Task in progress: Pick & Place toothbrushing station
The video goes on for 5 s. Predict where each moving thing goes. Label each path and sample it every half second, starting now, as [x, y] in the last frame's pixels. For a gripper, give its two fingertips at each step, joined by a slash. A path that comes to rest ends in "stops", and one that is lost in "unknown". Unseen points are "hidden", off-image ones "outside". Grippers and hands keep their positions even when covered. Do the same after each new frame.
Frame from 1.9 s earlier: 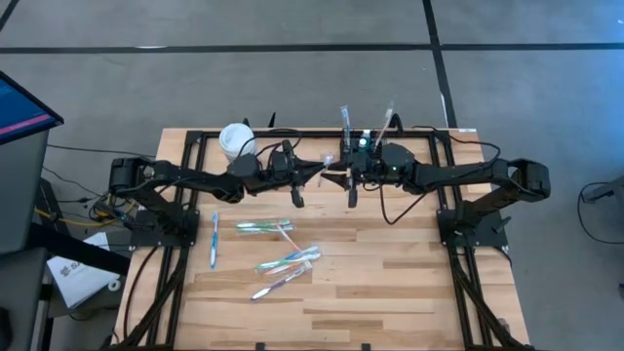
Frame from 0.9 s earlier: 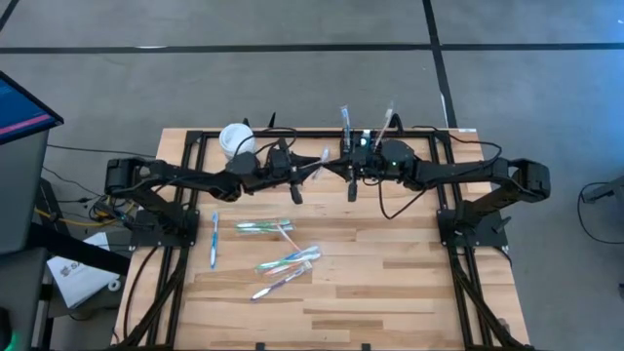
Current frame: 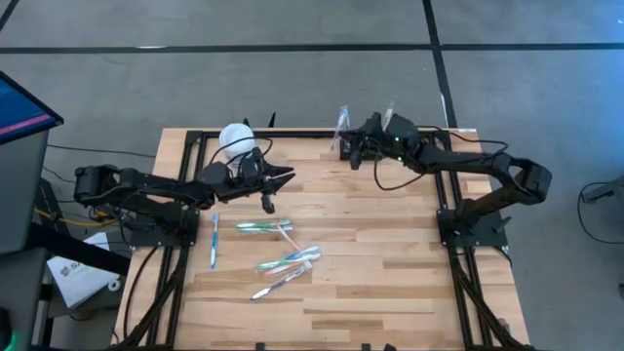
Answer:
wrapped purple toothbrush: [338, 131] [348, 123] [352, 121] [350, 125] [348, 129] [347, 132] stops
robot's left gripper: [294, 169]/[295, 173] [294, 170]/[295, 174] [294, 170]/[295, 174] [294, 170]/[295, 174] [294, 170]/[295, 174] [294, 170]/[295, 174] [294, 170]/[295, 174] [297, 183]/[298, 188] [288, 211]/[288, 215] [260, 217]/[262, 220] [240, 219]/[243, 222]
robot's right gripper: [340, 132]/[340, 132] [350, 124]/[350, 124] [356, 120]/[356, 120] [350, 123]/[350, 123] [348, 129]/[348, 129] [347, 131]/[349, 129] [347, 129]/[351, 124] [339, 148]/[342, 141] [333, 165]/[335, 158] stops

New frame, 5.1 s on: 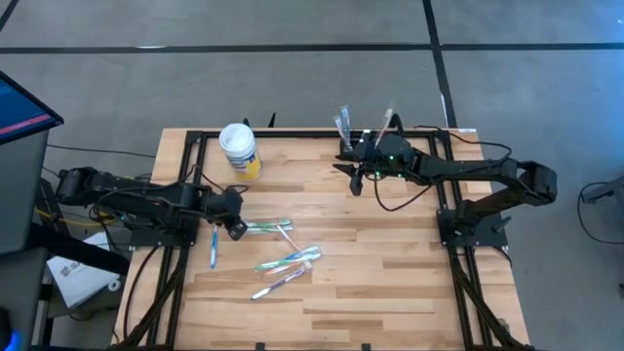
wrapped blue toothbrush: [214, 240] [214, 240] [214, 240] [214, 240] [214, 240] [213, 242] [219, 238] [226, 234] [239, 226] [270, 208] [288, 195]
robot's left gripper: [238, 220]/[240, 222] [224, 211]/[227, 213] [214, 208]/[218, 210] [212, 209]/[219, 212] [212, 215]/[219, 218] [208, 218]/[215, 222] [217, 220]/[217, 220] [230, 215]/[230, 215] [251, 205]/[251, 205] [279, 191]/[279, 191] [293, 175]/[293, 175]

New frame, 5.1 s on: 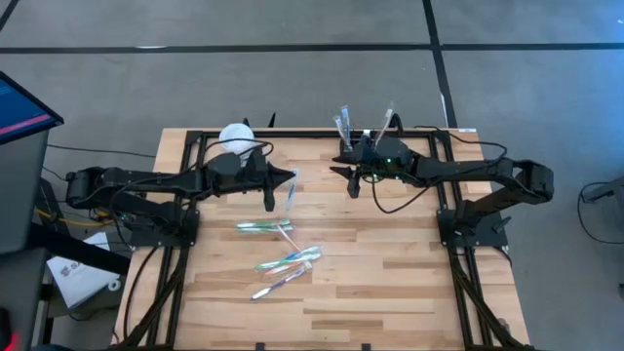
wrapped blue toothbrush: [292, 192] [309, 185] [320, 179] [321, 179] [322, 178] [322, 178] [321, 176] [323, 170] [336, 157] [358, 142] [377, 133]
robot's left gripper: [294, 173]/[294, 174] [309, 172]/[309, 172] [320, 169]/[320, 169] [320, 168]/[320, 168] [320, 169]/[320, 169] [320, 168]/[320, 168] [320, 165]/[320, 166] [314, 162]/[315, 167] [302, 166]/[303, 171] stops
robot's right gripper: [330, 167]/[332, 160] [327, 169]/[329, 161] [326, 173]/[328, 165] [324, 175]/[325, 167] [323, 174]/[324, 167] [323, 173]/[324, 172] [323, 173]/[323, 173] [326, 165]/[326, 165] [339, 150]/[339, 150] [358, 139]/[358, 139] [385, 129]/[385, 129]

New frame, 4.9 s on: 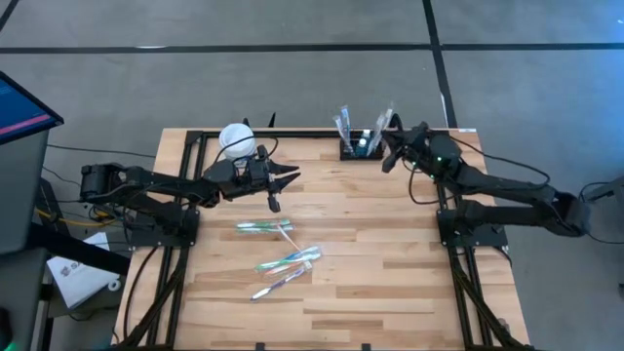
robot's left gripper: [300, 168]/[301, 173] [300, 169]/[301, 173] [300, 169]/[301, 174] [300, 171]/[301, 175] [300, 171]/[301, 175] [300, 172]/[301, 176] [300, 176]/[301, 180] [298, 194]/[298, 198] [277, 218]/[277, 222] [265, 229]/[265, 232] [262, 229]/[262, 233]
robot's right gripper: [381, 131]/[381, 131] [393, 122]/[393, 122] [389, 122]/[389, 122] [384, 127]/[384, 127] [381, 131]/[381, 131] [380, 132]/[381, 132] [379, 131]/[384, 128] [373, 140]/[377, 136] [370, 144]/[374, 140] stops

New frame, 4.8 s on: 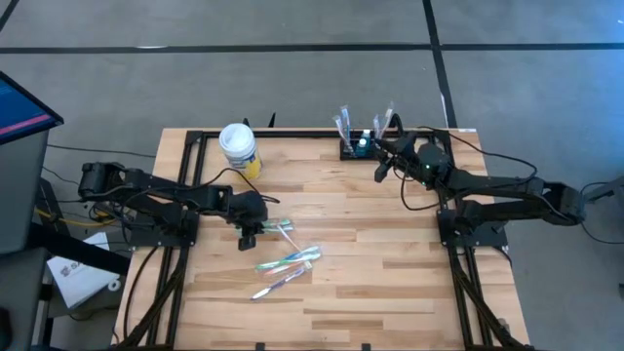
wrapped green toothbrush: [266, 229] [266, 229] [265, 229] [264, 228] [263, 227] [265, 226] [266, 222] [273, 212] [289, 197] [305, 182] [318, 170]
robot's left gripper: [263, 229]/[263, 233] [261, 228]/[261, 231] [259, 230]/[259, 234] [258, 228]/[258, 232] [256, 229]/[256, 232] [259, 228]/[259, 228] [262, 223]/[262, 223] [268, 212]/[268, 212] [283, 194]/[283, 194] [296, 179]/[296, 179] [315, 171]/[315, 171]
robot's right gripper: [370, 144]/[374, 140] [370, 144]/[374, 140] [369, 145]/[373, 140] [369, 145]/[373, 140] [369, 145]/[373, 140] [369, 145]/[373, 141] [369, 145]/[373, 141] [367, 147]/[371, 143] [361, 153]/[364, 148] [358, 160]/[360, 154] [340, 159]/[342, 153]

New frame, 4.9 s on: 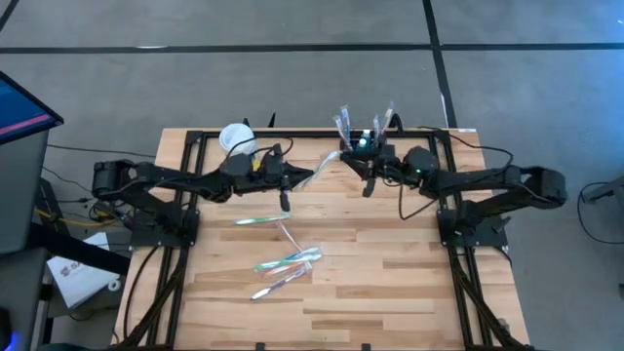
wrapped green toothbrush: [318, 171] [320, 167] [322, 162] [328, 161] [336, 161] [343, 157] [347, 148] [351, 139] [357, 131] [362, 128] [363, 127]
robot's left gripper: [313, 172]/[313, 172] [316, 166]/[316, 166] [316, 165]/[316, 165] [318, 164]/[318, 164] [332, 167]/[332, 167] [332, 166]/[332, 166] [326, 161]/[328, 166] [312, 167]/[313, 172] stops
robot's right gripper: [343, 159]/[345, 153] [333, 163]/[334, 156] [334, 162]/[335, 156] [334, 164]/[335, 155] [333, 164]/[335, 155] [334, 159]/[335, 158] [336, 154]/[336, 153] [342, 138]/[342, 137] [352, 124]/[353, 123] [359, 118]/[360, 117] [359, 117]/[360, 117]

